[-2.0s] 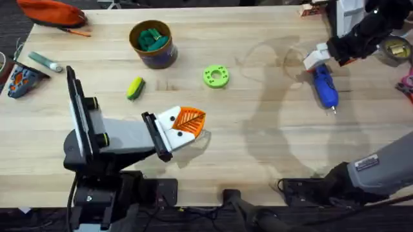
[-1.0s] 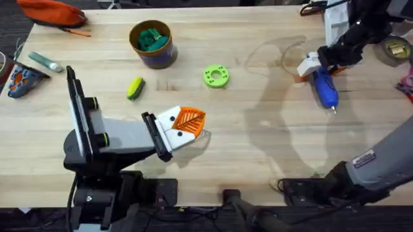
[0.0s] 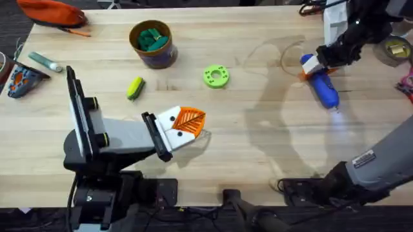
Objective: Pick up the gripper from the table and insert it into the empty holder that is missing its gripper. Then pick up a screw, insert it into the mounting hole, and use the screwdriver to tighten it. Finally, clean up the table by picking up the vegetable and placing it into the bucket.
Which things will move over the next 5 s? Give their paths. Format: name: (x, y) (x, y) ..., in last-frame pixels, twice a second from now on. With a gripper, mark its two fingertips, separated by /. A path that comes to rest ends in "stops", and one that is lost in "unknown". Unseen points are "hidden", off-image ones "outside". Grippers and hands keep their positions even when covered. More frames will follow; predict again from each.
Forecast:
blue electric screwdriver: (320, 82) (318, 81) (318, 78) (326, 56) (342, 19) (350, 0) (342, 5) (288, 4) (251, 13) (221, 24) (191, 36)
right gripper: (305, 79)/(325, 73) (306, 78)/(325, 74) (307, 73)/(326, 71) (314, 46)/(335, 45) (323, 17)/(346, 16) outside outside outside outside outside (187, 49)/(162, 19)

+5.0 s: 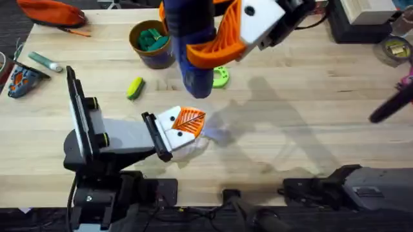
blue electric screwdriver: (191, 36) (174, 36) (162, 39) (150, 42) (141, 47) (134, 52) (133, 54) (130, 58) stops
right gripper: (187, 49)/(162, 19) (173, 59)/(146, 28) (161, 63)/(135, 33) (151, 69)/(126, 41) (143, 76)/(124, 47) (137, 81)/(123, 51) (136, 82)/(121, 53) (133, 86)/(119, 57) stops

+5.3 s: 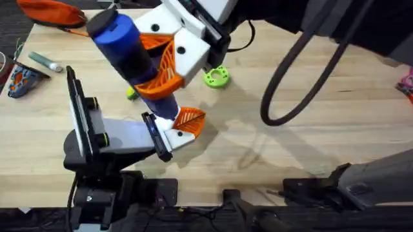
blue electric screwdriver: (132, 61) (132, 61) (133, 63) (136, 66) (138, 68) (139, 69) (139, 70) (137, 70) (134, 70) (135, 68) (127, 54)
right gripper: (135, 87)/(121, 59) (135, 87)/(121, 59) (135, 88)/(121, 60) (137, 90)/(123, 63) (139, 92)/(125, 65) (140, 93)/(126, 66) (141, 93)/(127, 66) (138, 92)/(124, 66) (136, 92)/(122, 66) (137, 90)/(123, 64) (127, 75)/(113, 49)

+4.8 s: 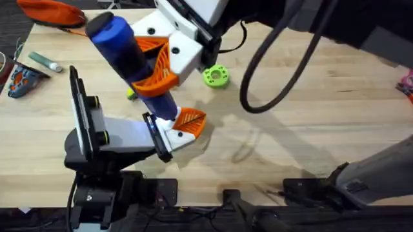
blue electric screwdriver: (132, 63) (119, 41) (165, 37) (206, 40) (248, 43) (289, 45) (290, 58) stops
left gripper: (206, 114)/(206, 115) (206, 114)/(206, 115) (206, 114)/(206, 115) (206, 114)/(206, 115) (206, 114)/(206, 115) (206, 114)/(206, 115) (206, 114)/(206, 115) (206, 114)/(206, 115) (206, 114)/(206, 115) (202, 108)/(210, 123) (198, 102)/(213, 131)
right gripper: (132, 84)/(119, 59) (119, 62)/(105, 35) (143, 23)/(147, 12) (187, 33)/(191, 20) (230, 43)/(234, 29) (274, 53)/(278, 37) (276, 66)/(278, 50) (277, 75)/(274, 49) (276, 78)/(273, 45) outside outside

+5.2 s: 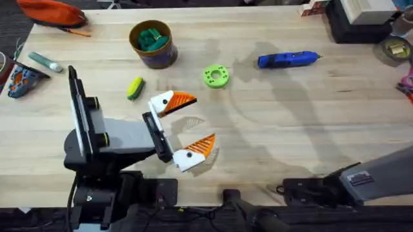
left gripper: (197, 99)/(215, 134) (196, 99)/(215, 133) (192, 94)/(213, 126) (190, 93)/(212, 122) (188, 92)/(210, 119) (171, 88)/(199, 109) (136, 83)/(175, 97) (100, 81)/(148, 88) (103, 84)/(144, 83) (110, 78)/(140, 84) (118, 81)/(144, 90)

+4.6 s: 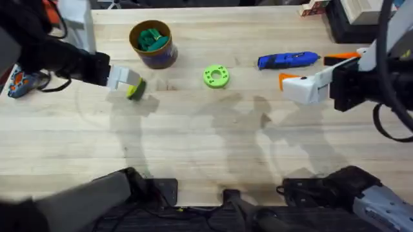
yellow and green toy corn: (136, 88) (136, 88) (136, 88) (136, 88) (136, 88) (135, 88) (134, 88) (132, 84) (123, 64) (129, 28) (142, 23)
left gripper: (111, 77)/(139, 84) (119, 83)/(145, 92) (123, 86)/(148, 97) (123, 86)/(148, 98) (123, 86)/(148, 98) (125, 86)/(146, 97) (131, 86)/(141, 93) (129, 83)/(138, 90) (120, 62)/(130, 71) (125, 28)/(137, 37) (138, 23)/(150, 31)

